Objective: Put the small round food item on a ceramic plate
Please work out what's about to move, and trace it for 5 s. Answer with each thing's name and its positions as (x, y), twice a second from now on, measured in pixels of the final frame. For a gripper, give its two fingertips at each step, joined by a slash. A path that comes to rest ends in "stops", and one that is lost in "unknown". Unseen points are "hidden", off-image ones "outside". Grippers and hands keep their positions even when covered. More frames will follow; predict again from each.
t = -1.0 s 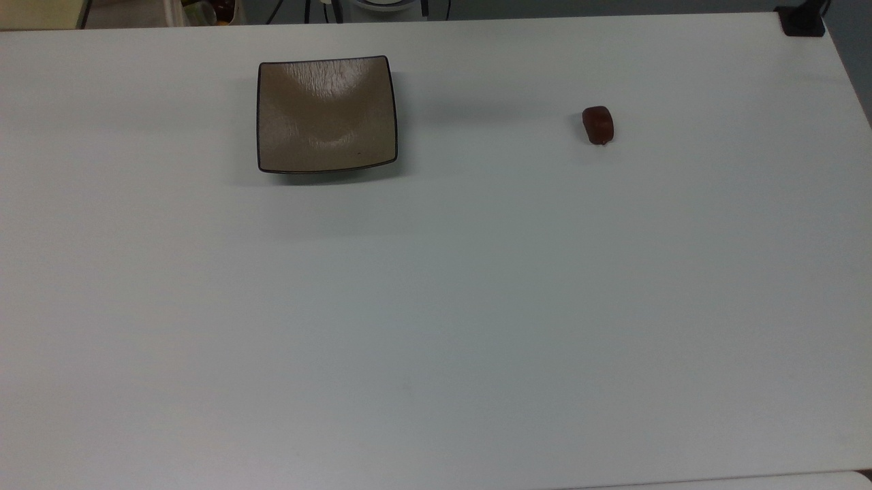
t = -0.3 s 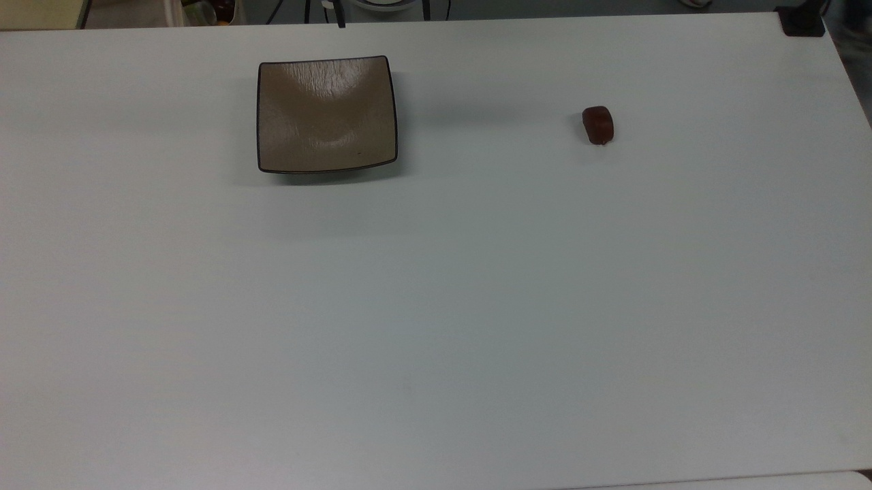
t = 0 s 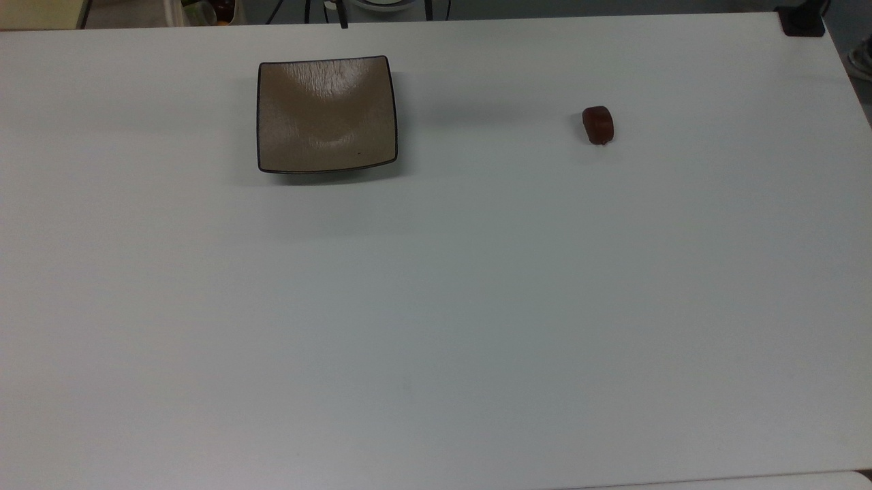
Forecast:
small reddish-brown food item: (598, 125) (598, 125) (598, 125) (598, 125) (598, 125) (598, 125) (598, 125) (598, 125) (598, 127) (598, 124) (579, 92)
gripper: (348, 23)/(424, 17) (411, 31)/(484, 20) (515, 10)/outside (586, 19)/(649, 8) (594, 66)/(652, 54) (587, 95)/(642, 87) (580, 119)/(632, 112) (574, 126)/(623, 119) (585, 128)/(609, 125) (589, 128)/(608, 126) (569, 98)/(592, 98)

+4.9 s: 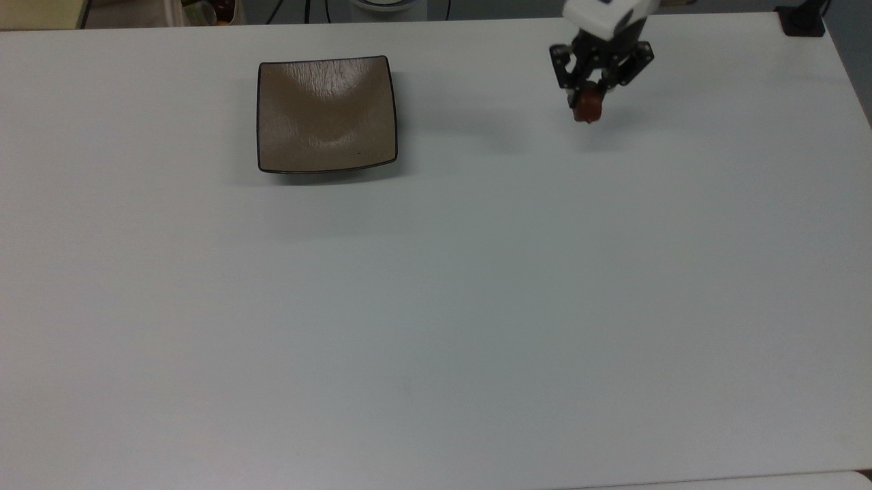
small reddish-brown food item: (587, 102) (538, 45) (470, 32) (386, 39) (345, 85) (337, 113) (334, 131) stops
gripper: (576, 107)/(598, 106) (521, 48)/(548, 47) (444, 28)/(472, 25) (367, 41)/(395, 38) (332, 84)/(359, 81) (326, 112)/(349, 110) (322, 131)/(345, 129) (309, 131)/(345, 128) (296, 107)/(358, 104) (304, 56)/(377, 51) (300, 44)/(376, 38)

